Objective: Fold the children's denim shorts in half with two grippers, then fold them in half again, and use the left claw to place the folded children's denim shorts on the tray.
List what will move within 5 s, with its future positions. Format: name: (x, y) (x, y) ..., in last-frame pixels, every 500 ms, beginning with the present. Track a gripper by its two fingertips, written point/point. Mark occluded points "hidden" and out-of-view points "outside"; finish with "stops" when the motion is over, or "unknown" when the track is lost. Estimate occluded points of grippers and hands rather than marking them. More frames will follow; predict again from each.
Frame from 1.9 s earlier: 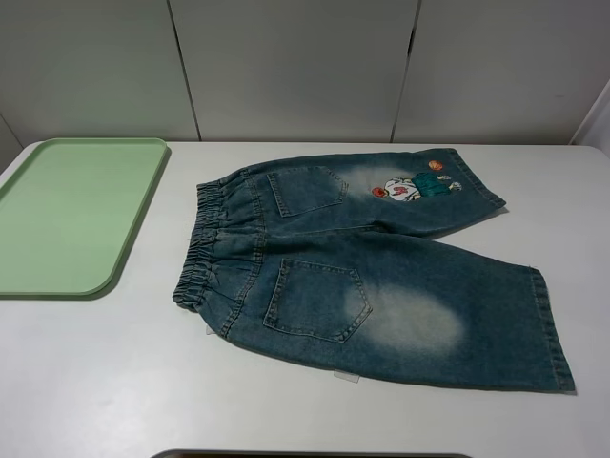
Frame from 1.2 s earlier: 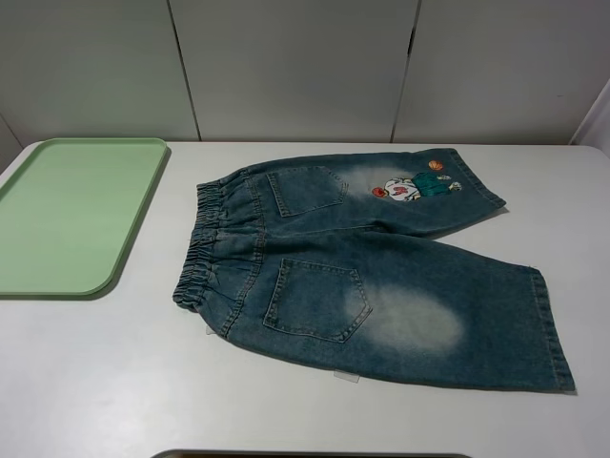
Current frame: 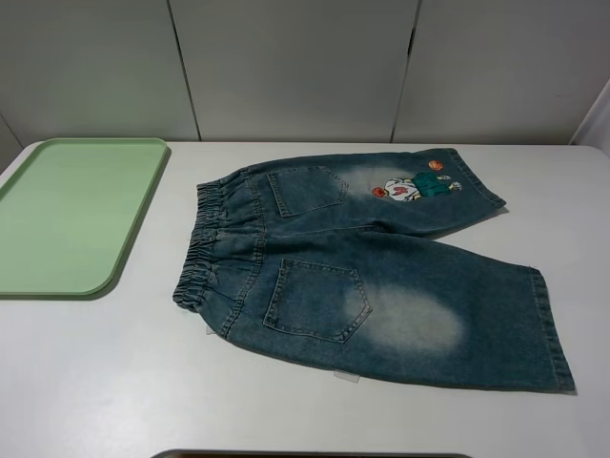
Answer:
left gripper: outside outside (51, 244)/(42, 386) (105, 250)/(78, 412) (167, 254)/(138, 387) (201, 252)/(178, 354) (218, 253)/(201, 336) (230, 258)/(210, 335) (236, 261)/(211, 336) (236, 261)/(212, 336) (230, 274)/(214, 332)
right gripper: outside (576, 245)/(605, 367) (523, 239)/(503, 362) (510, 263)/(490, 394) (519, 282)/(512, 414) (521, 290)/(518, 422) (517, 291)/(511, 423) (511, 290)/(501, 423) (505, 289)/(493, 422) stops

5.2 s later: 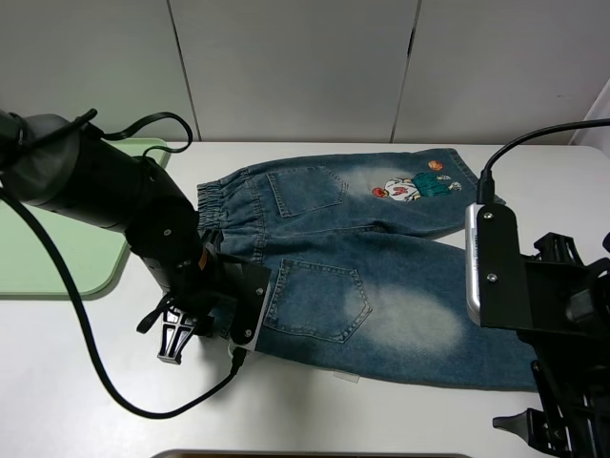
left gripper: (227, 281)/(214, 330) (221, 303)/(217, 317) stops
right gripper: (505, 289)/(493, 422) (506, 283)/(495, 415) (502, 255)/(493, 379) (495, 284)/(506, 399) (497, 304)/(518, 407) (506, 318)/(534, 418) (493, 324)/(520, 419) (498, 324)/(520, 417) (503, 331)/(519, 402) (508, 350)/(515, 382) (510, 361)/(512, 373)

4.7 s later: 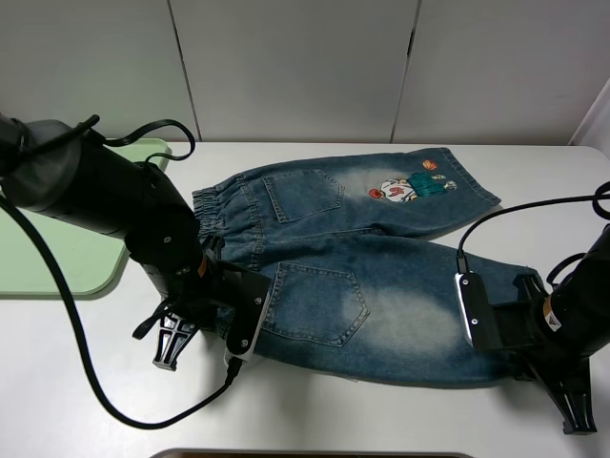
blue denim shorts: (366, 272) (366, 271) (364, 267) (360, 257) (358, 245) (360, 244) (363, 242) (365, 239) (366, 235) (348, 220) (335, 215)
left gripper: (219, 305)/(216, 316) (219, 305)/(216, 316) (219, 302)/(216, 313) (216, 285)/(214, 295) (210, 258)/(208, 268) (197, 248)/(195, 258) (189, 239)/(187, 249) (181, 230)/(180, 240) (175, 221)/(174, 230) (177, 203)/(177, 213) (174, 203)/(174, 213)
right gripper: (510, 361)/(513, 376) (510, 361)/(512, 371) (509, 345)/(511, 354) (519, 331)/(520, 340) (536, 325)/(537, 334) (556, 339)/(556, 349) (553, 298)/(554, 307) (547, 247)/(549, 256) (538, 198)/(541, 206) (495, 152)/(502, 159) (476, 147)/(484, 153)

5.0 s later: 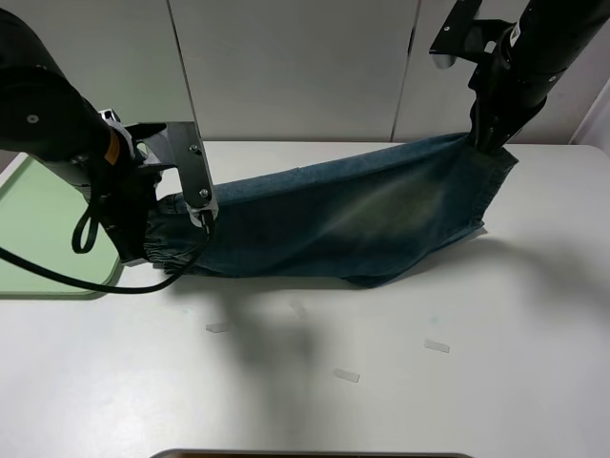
blue denim shorts: (335, 216) (331, 213) (327, 211) (325, 210) (322, 209) (317, 212) (313, 215) stops
left gripper: (173, 204)/(173, 214) (179, 192)/(179, 202) (183, 183)/(183, 193) (184, 182)/(184, 192) (185, 182)/(185, 191) (184, 179)/(180, 194) (184, 182)/(190, 203) (164, 179)/(164, 201) (114, 145)/(114, 176) (51, 129)/(41, 151) outside
right gripper: (477, 147)/(485, 153) (466, 149)/(474, 154) (457, 151)/(465, 156) (452, 152)/(459, 156) (447, 153)/(454, 157) (442, 146)/(452, 160) (440, 146)/(461, 158) (449, 145)/(442, 163) (472, 153)/(429, 180) (483, 161)/(427, 190) (483, 164)/(426, 191)

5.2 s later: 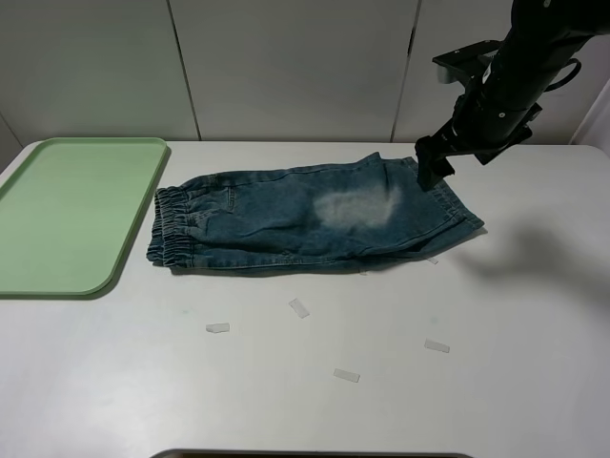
blue denim shorts: (313, 216) (313, 216) (313, 216) (313, 216) (313, 216) (313, 216) (313, 216) (313, 216) (315, 215) (328, 213) (363, 209)
right gripper: (482, 164)/(425, 191) (480, 161)/(423, 188) (480, 161)/(423, 188) (465, 153)/(413, 179) (469, 163)/(420, 184) (477, 182)/(430, 200) (473, 192)/(428, 208) (471, 196)/(431, 207) (466, 198)/(443, 205) (464, 194)/(457, 197) (497, 171)/(490, 174)

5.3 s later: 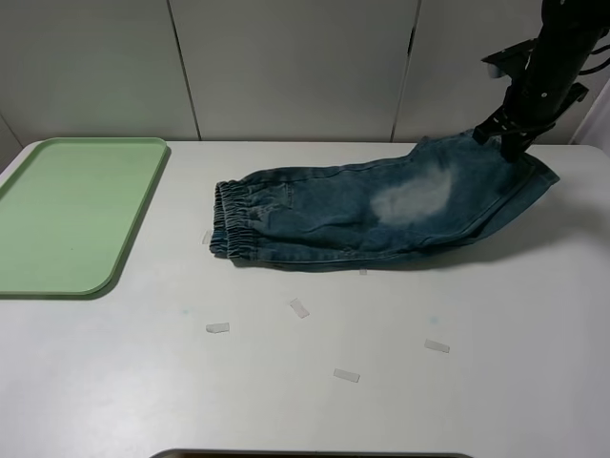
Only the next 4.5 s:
blue denim shorts: (383, 206) (426, 195) (473, 189) (469, 193) (447, 200) (428, 207) (421, 209) (414, 212) (408, 214) (408, 214)
right gripper: (516, 157)/(508, 160) (561, 132)/(553, 135) (600, 106)/(595, 109) (555, 113)/(549, 116) (484, 131)/(477, 133) (426, 146)/(415, 148) (421, 151)/(390, 160) (417, 157)/(366, 172) (417, 153)/(349, 176) (473, 133)/(398, 165)

